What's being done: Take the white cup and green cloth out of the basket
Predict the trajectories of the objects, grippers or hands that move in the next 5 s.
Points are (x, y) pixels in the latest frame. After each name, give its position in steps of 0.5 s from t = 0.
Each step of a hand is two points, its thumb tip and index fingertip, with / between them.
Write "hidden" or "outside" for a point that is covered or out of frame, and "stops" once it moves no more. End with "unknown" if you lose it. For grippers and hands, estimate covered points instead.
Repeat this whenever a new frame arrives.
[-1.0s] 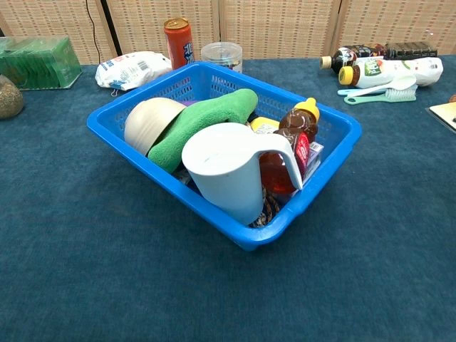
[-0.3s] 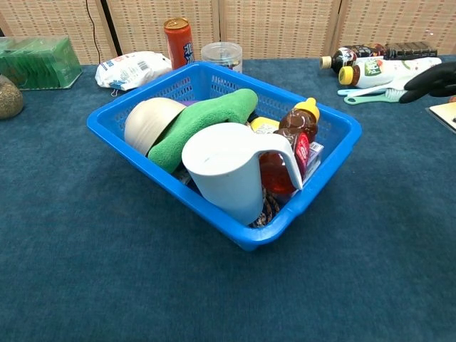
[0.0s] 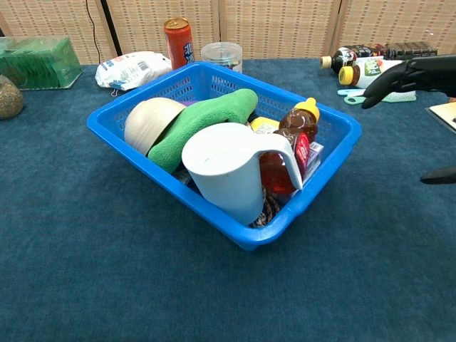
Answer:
white cup: (229, 170) (229, 170) (229, 170) (229, 170) (243, 158) (288, 104) (362, 55) (421, 70) (412, 104) (425, 126) (410, 169)
black and white robot hand: (421, 179)/(363, 106) (348, 185)/(312, 123) (304, 179)/(280, 129) (276, 175)/(271, 145) (285, 131)/(282, 119) (325, 59)/(324, 60) (393, 12)/(392, 17) (445, 38)/(443, 31) (435, 78)/(414, 49) (451, 88)/(411, 23) (450, 83)/(409, 8)

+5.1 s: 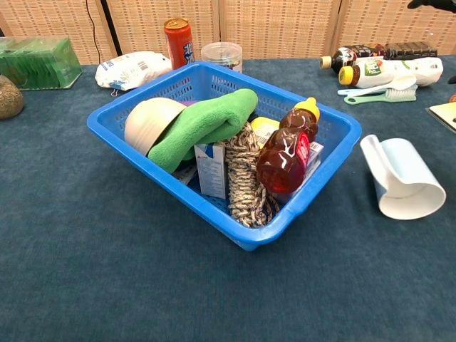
white cup: (405, 179) (383, 180) stops
green cloth: (202, 126) (202, 126) (202, 126) (202, 126) (201, 126) (209, 96) (222, 47) (303, 4) (380, 40) (366, 90) (366, 90)
beige bowl: (156, 128) (156, 128) (156, 128) (156, 128) (156, 128) (158, 129) (161, 131) (165, 133) stops
black and white robot hand: (448, 82)/(408, 6) (397, 71)/(363, 0) (321, 104)/(262, 12) (274, 137)/(215, 54) (250, 129)/(207, 71) (241, 78)/(213, 61) (249, 2)/(227, 0) outside (395, 16)/(381, 0) (411, 69)/(396, 1) outside

